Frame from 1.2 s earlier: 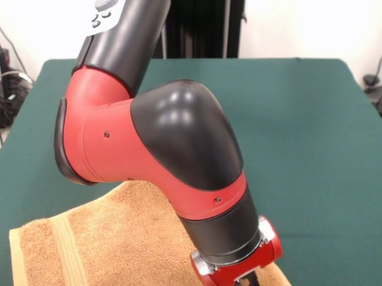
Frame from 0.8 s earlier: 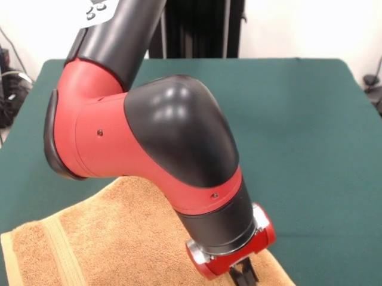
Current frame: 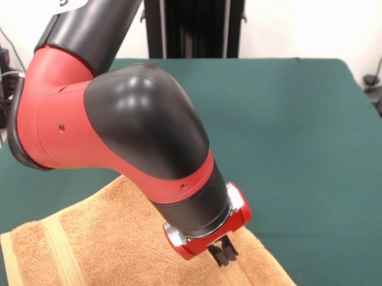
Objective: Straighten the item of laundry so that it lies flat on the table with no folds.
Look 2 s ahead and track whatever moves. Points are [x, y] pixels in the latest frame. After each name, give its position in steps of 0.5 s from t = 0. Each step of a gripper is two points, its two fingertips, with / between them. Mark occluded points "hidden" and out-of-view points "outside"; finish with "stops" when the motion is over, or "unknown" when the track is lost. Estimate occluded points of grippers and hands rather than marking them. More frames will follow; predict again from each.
gripper: [234, 263]/[234, 263] [225, 242]/[225, 242] [182, 199]/[182, 199] [128, 184]/[128, 184] [121, 194]/[121, 194]

